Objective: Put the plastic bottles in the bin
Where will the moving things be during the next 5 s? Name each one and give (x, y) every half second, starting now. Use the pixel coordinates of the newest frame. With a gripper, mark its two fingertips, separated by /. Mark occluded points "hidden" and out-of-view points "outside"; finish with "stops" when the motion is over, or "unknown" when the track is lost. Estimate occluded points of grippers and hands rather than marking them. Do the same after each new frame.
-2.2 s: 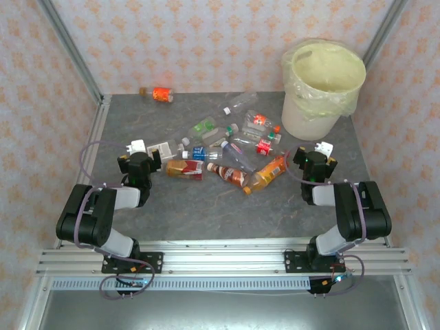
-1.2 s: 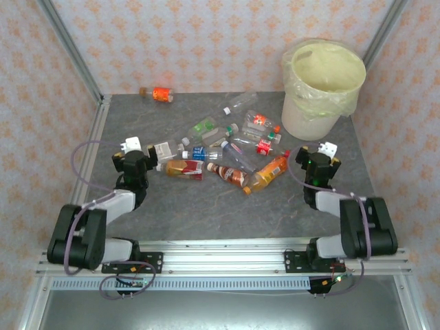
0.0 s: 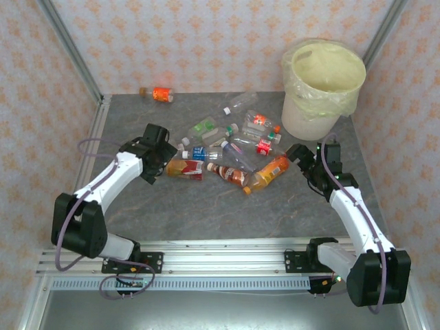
gold and red tea bottle: (182, 168) (182, 168) (183, 171) (198, 157) (218, 151) (236, 147) (250, 126) (290, 65) (316, 59) hidden hidden
robot's left gripper: (154, 174)/(169, 154) (167, 176)/(178, 156) (169, 178)/(177, 163) (179, 153)/(191, 144) (222, 140)/(234, 138) (229, 139)/(241, 138) (210, 129)/(230, 124) (177, 150)/(200, 144) (156, 163)/(179, 153) (146, 169)/(168, 157) (145, 171)/(167, 158)
robot's right gripper: (292, 152)/(308, 169) (293, 151)/(308, 168) (291, 151)/(306, 167) (264, 147)/(280, 157) (233, 159)/(248, 158) (231, 162)/(242, 160) (242, 146)/(254, 145) (281, 74)/(294, 79) (314, 63)/(328, 69) (298, 70)/(315, 77) (298, 69)/(316, 78)

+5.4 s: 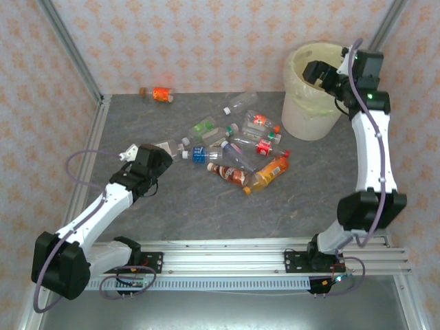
large orange juice bottle: (267, 174) (267, 174) (267, 174) (267, 174) (268, 175) (271, 173) (269, 148) (288, 97) (332, 59) (327, 65) (318, 71)
robot's left gripper: (144, 174)/(163, 157) (155, 174)/(169, 153) (162, 171)/(176, 152) (164, 171)/(179, 152) (164, 171)/(179, 152) (164, 170)/(180, 152) (169, 169)/(184, 151) (174, 171)/(190, 154) (170, 171)/(186, 154) (166, 175)/(182, 157) (165, 175)/(182, 157)
robot's right gripper: (307, 70)/(329, 81) (268, 129)/(288, 136) (275, 157)/(291, 174) (271, 159)/(284, 177) (273, 163)/(282, 178) (277, 163)/(284, 174) (273, 131)/(280, 139) (296, 68)/(301, 76) (346, 39)/(352, 49) (335, 42)/(346, 48) (313, 60)/(325, 62)

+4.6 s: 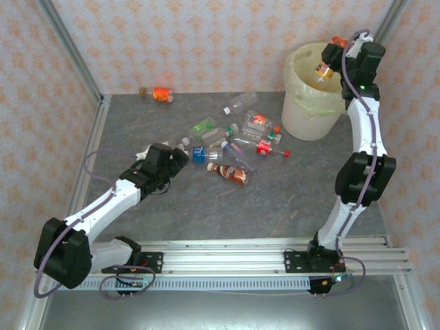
large orange juice bottle: (326, 67) (316, 72) (315, 78) (314, 82) stops
brown coffee bottle: (230, 174) (230, 174) (230, 174) (230, 174) (230, 174) (230, 174) (230, 174) (229, 173) (229, 171) (228, 169) (231, 148)
robot's left gripper: (166, 175)/(182, 157) (165, 175)/(181, 158) (165, 176)/(181, 158) (165, 176)/(181, 158) (163, 176)/(178, 157) (164, 179)/(177, 159) (177, 176)/(191, 157) (177, 175)/(192, 156) (177, 173)/(192, 154) (177, 163)/(195, 148) (172, 150)/(193, 139)
robot's right gripper: (328, 47)/(339, 52) (310, 60)/(323, 62) (302, 57)/(315, 60) (303, 61)/(320, 66) (308, 75)/(327, 83) (272, 133)/(291, 136) (233, 170)/(253, 162) (224, 182)/(239, 166) (227, 186)/(239, 172) (229, 182)/(237, 173) (226, 164)/(235, 156)

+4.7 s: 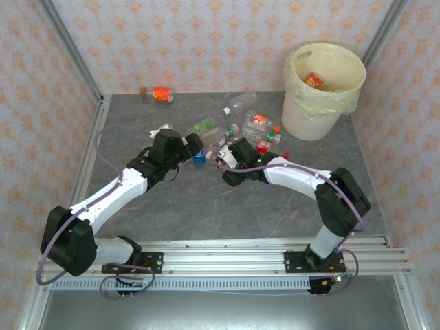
brown coffee bottle: (226, 166) (235, 136) (271, 86) (307, 51) (325, 60) (327, 72) hidden hidden hidden hidden hidden
clear bottle with blue label: (203, 155) (203, 155) (203, 155) (203, 155) (203, 155) (203, 155) (203, 155) (203, 156) (204, 156) (206, 159) (210, 165)
robot's left gripper: (177, 153)/(196, 141) (171, 154)/(192, 142) (171, 154)/(192, 142) (173, 154)/(194, 144) (172, 156)/(195, 151) (172, 149)/(197, 148) (180, 142)/(204, 149) (188, 145)/(209, 157) (196, 145)/(214, 157) (199, 152)/(216, 162) (197, 165)/(213, 176)
robot's right gripper: (228, 176)/(236, 167) (229, 150)/(240, 143) (263, 97)/(273, 98) (299, 56)/(308, 62) (317, 66)/(328, 71) (321, 74)/(335, 80) (320, 69)/(338, 77) (320, 60)/(341, 70) (319, 79)/(341, 92) (322, 93)/(346, 105) (320, 97)/(343, 109)

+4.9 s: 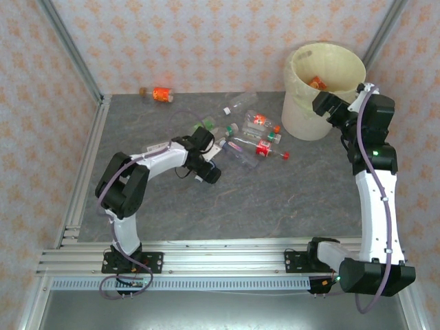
clear bottle with blue label: (209, 165) (212, 165) (217, 158) (222, 149) (228, 140) (235, 132) (239, 127) (252, 116) (285, 90) (312, 66) (327, 62)
robot's left gripper: (198, 165)/(214, 177) (203, 165)/(218, 173) (204, 166)/(216, 173) (218, 150)/(230, 156) (234, 137)/(244, 143) (242, 133)/(249, 139) (243, 131)/(250, 138) (241, 132)/(251, 140) (222, 129)/(241, 137) (209, 132)/(231, 138) (205, 134)/(228, 139)
robot's right gripper: (321, 96)/(344, 108) (319, 99)/(342, 111) (310, 105)/(331, 115) (286, 114)/(305, 118) (264, 125)/(279, 123) (239, 123)/(251, 120) (235, 115)/(241, 113) (236, 115)/(242, 114) (276, 88)/(286, 92) (315, 46)/(326, 52) (332, 40)/(344, 46)

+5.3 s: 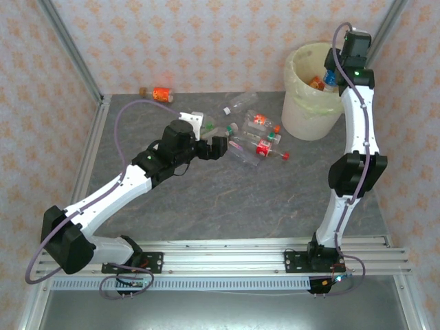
clear bottle with blue label: (332, 71) (333, 81) hidden hidden hidden hidden hidden hidden hidden hidden hidden
square clear bottle with white label: hidden (162, 152) (162, 152) (162, 152) (162, 152) (162, 152) (166, 158) (174, 166) (179, 169) hidden (187, 168)
robot's left gripper: (201, 135)/(224, 139) (197, 139)/(222, 139) (185, 143)/(209, 138) (163, 144)/(186, 134) (148, 137)/(170, 126) (152, 134)/(173, 125) (154, 152)/(173, 142) (165, 170)/(185, 160) (169, 175)/(191, 169) (170, 174)/(194, 171) (172, 176)/(192, 174)
robot's right gripper: (334, 55)/(348, 59) (336, 64)/(351, 67) (331, 67)/(352, 72) (333, 65)/(361, 74) (320, 88)/(344, 101) (303, 105)/(323, 114) (275, 124)/(294, 125) (273, 122)/(291, 123) stops

